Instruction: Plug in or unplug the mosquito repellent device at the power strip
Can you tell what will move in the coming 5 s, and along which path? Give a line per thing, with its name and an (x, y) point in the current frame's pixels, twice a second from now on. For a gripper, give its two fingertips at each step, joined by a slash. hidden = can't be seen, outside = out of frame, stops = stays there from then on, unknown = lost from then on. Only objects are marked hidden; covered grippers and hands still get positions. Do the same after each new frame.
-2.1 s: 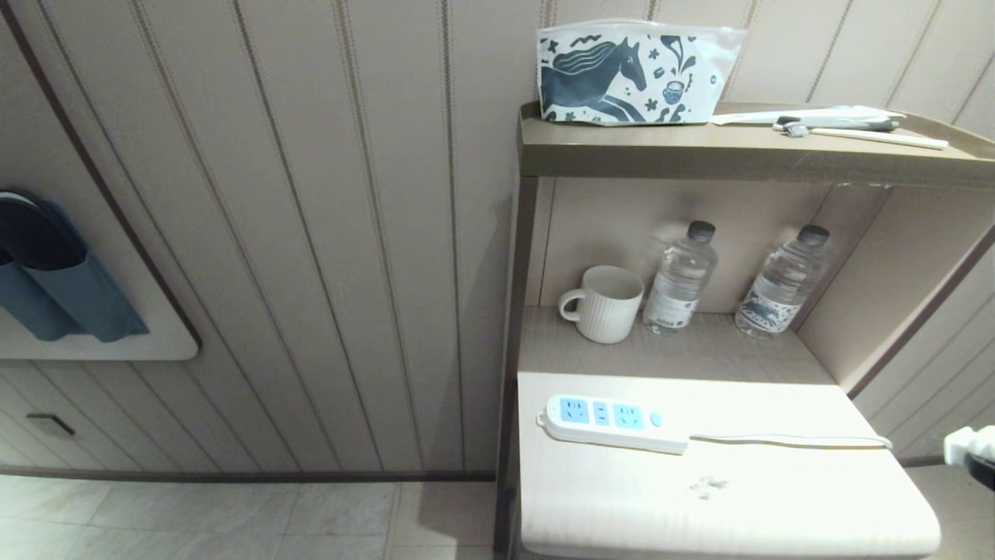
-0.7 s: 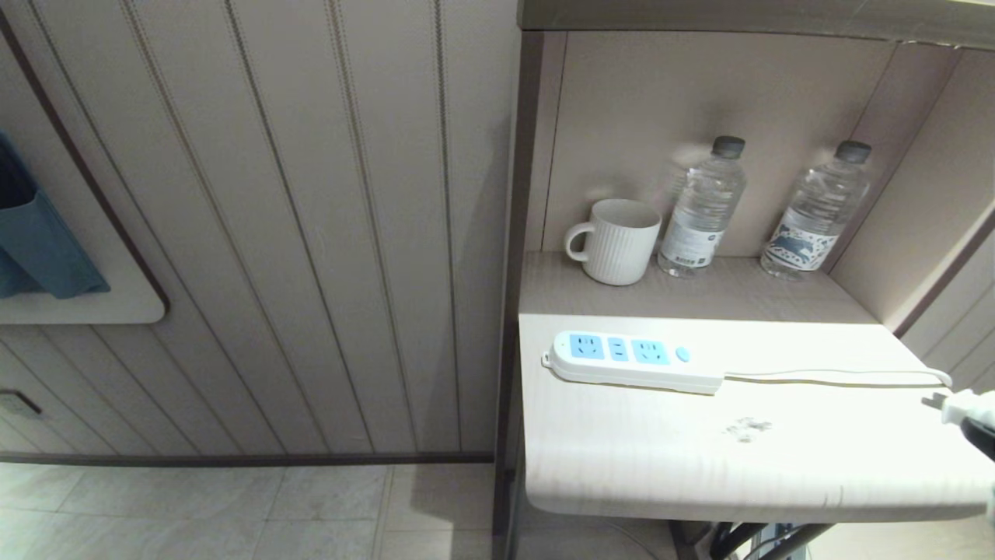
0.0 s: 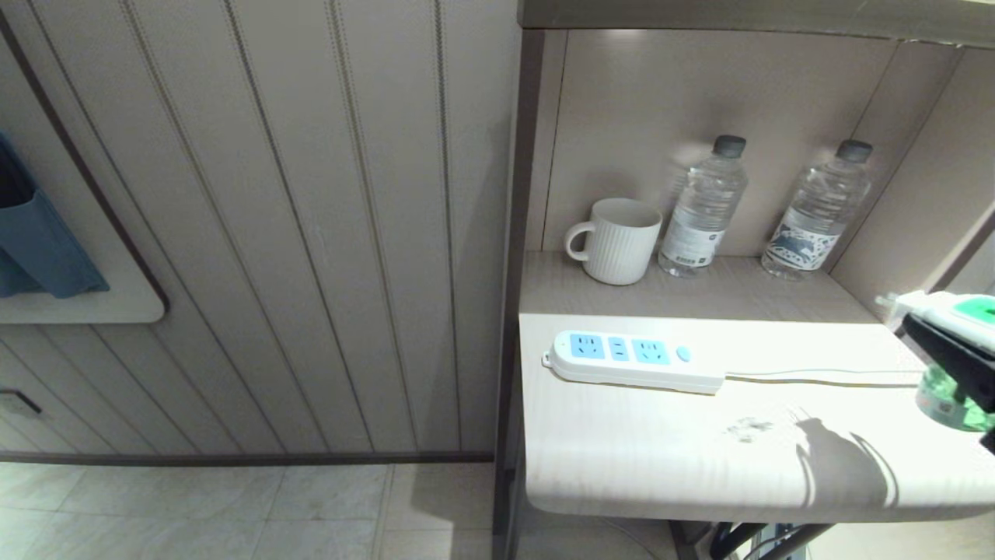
green and white mosquito repellent device: (955, 355) (934, 308) (898, 297) (858, 294) (822, 293) (802, 293) (796, 290) (800, 292) stops
right gripper: (903, 317)/(955, 302) (881, 271)/(945, 265) (849, 262)/(914, 259) (815, 262)/(876, 260) (784, 263)/(842, 262) (766, 262)/(823, 261) (759, 258)/(819, 259) (759, 259)/(828, 262) (759, 260)/(837, 265) outside outside

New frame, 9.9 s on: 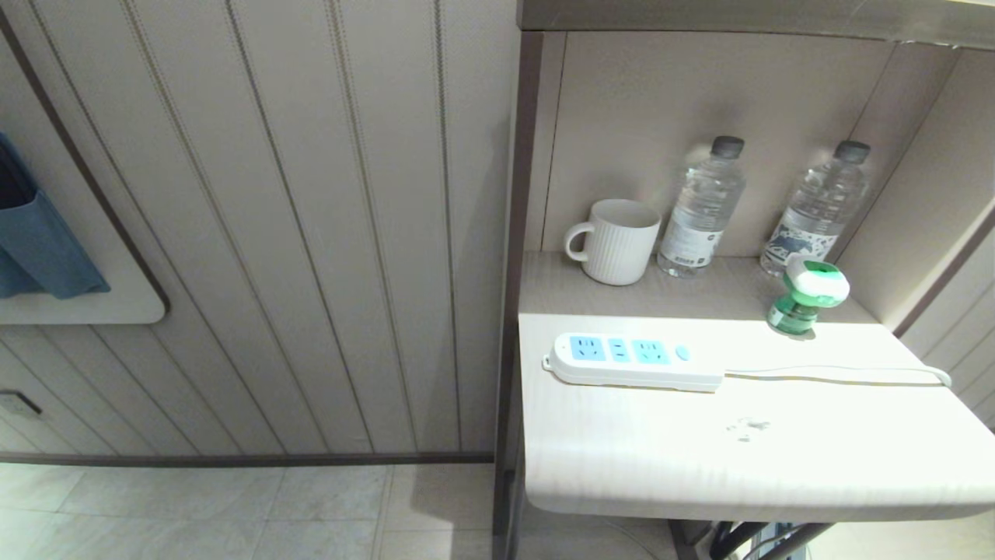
right gripper: outside outside (959, 280)/(976, 277) (904, 279)/(919, 276) (849, 278)/(862, 276) (800, 275)/(819, 275) (773, 267)/(833, 272) (748, 260)/(846, 269) (748, 257)/(844, 268) (752, 257)/(838, 267) (758, 258)/(830, 267)

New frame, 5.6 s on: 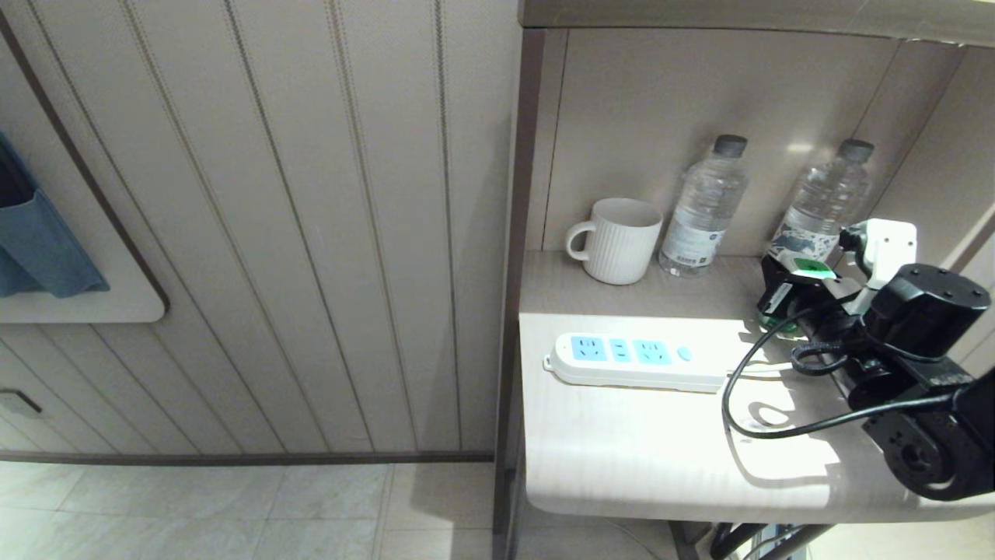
green and white mosquito repellent device: (798, 296) (843, 286) (932, 346) (976, 402) (986, 428) (983, 432) (965, 412) (934, 403) (891, 407) (852, 408) (779, 409)
white power strip with blue sockets: (637, 362) (637, 362) (637, 362) (637, 362) (637, 362) (637, 362) (637, 362) (637, 362) (637, 362) (623, 393) (610, 426)
right gripper: (765, 258)/(821, 266) (804, 248)/(862, 251) (879, 304)/(936, 301) (931, 367)/(974, 358) (963, 411)/(987, 396) (953, 429)/(968, 409) (894, 417)/(915, 391) (837, 408)/(862, 379) (780, 404)/(809, 375) (745, 400)/(774, 375) (691, 398)/(727, 381)

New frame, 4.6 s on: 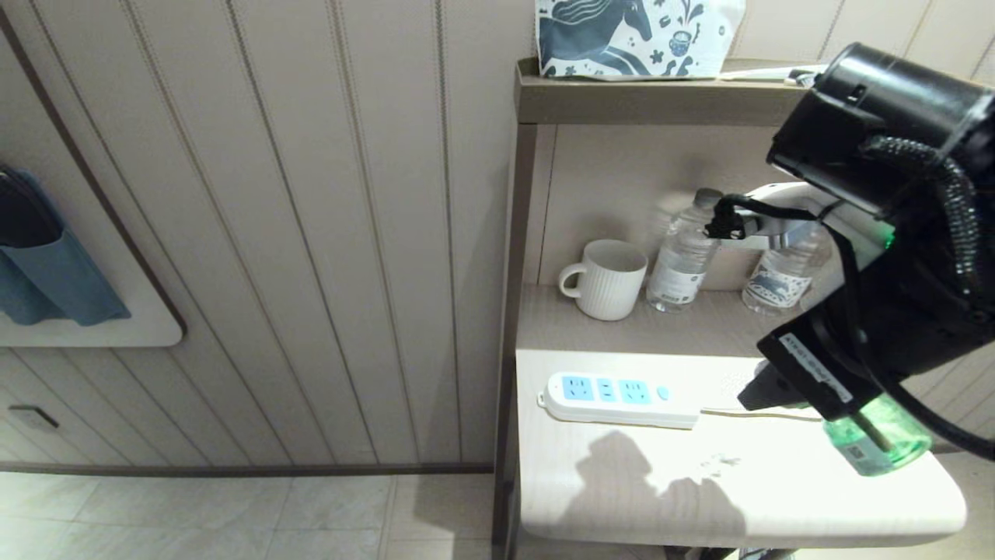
green and white mosquito repellent device: (844, 408) (770, 411) (723, 422) (685, 431) (669, 435) (654, 438) (650, 438) (646, 437) (638, 438) (634, 433) (631, 431)
white power strip with blue sockets: (620, 400) (608, 431) (602, 446) stops
right gripper: (738, 400)/(768, 375) (685, 400)/(722, 384) (653, 410)/(697, 398) (627, 419)/(677, 412) (618, 424)/(668, 419) (608, 429)/(660, 426) (606, 429)/(657, 426) (603, 429)/(654, 426) (598, 430)/(649, 426) stops

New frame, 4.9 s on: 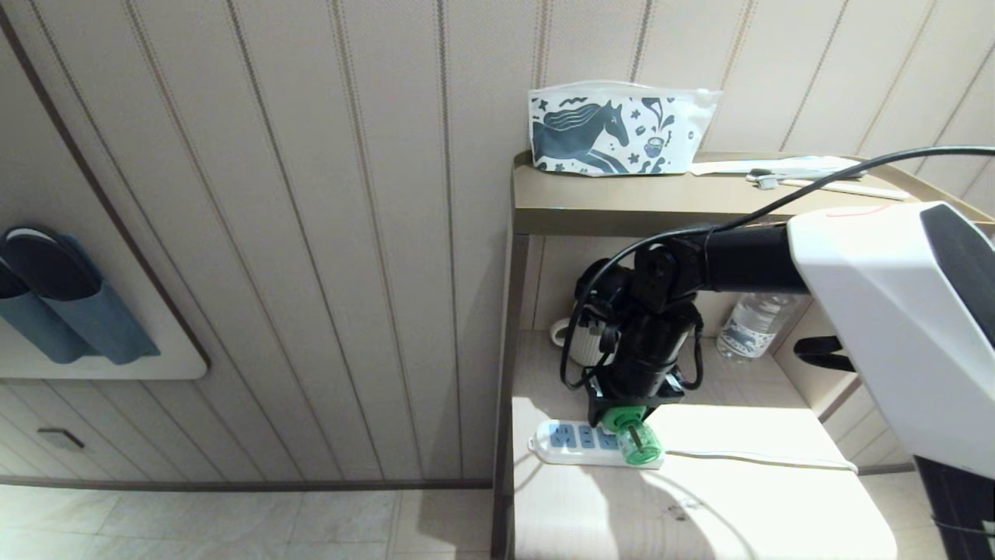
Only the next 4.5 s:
green and white mosquito repellent device: (631, 431) (631, 434) (631, 434) (630, 432) (628, 433) (629, 432) (627, 423) (627, 423) (639, 453) (643, 462)
white power strip with blue sockets: (599, 443) (599, 443) (599, 443) (599, 443) (599, 443) (599, 443) (599, 443) (599, 443) (608, 464) (611, 472)
right gripper: (592, 425)/(644, 420) (592, 428)/(644, 423) (592, 429)/(644, 423) (591, 428)/(642, 422) (591, 426)/(642, 422) (590, 425)/(642, 421) (586, 415)/(641, 411) (586, 415)/(641, 411) (596, 444)/(651, 438) (598, 451)/(653, 446)

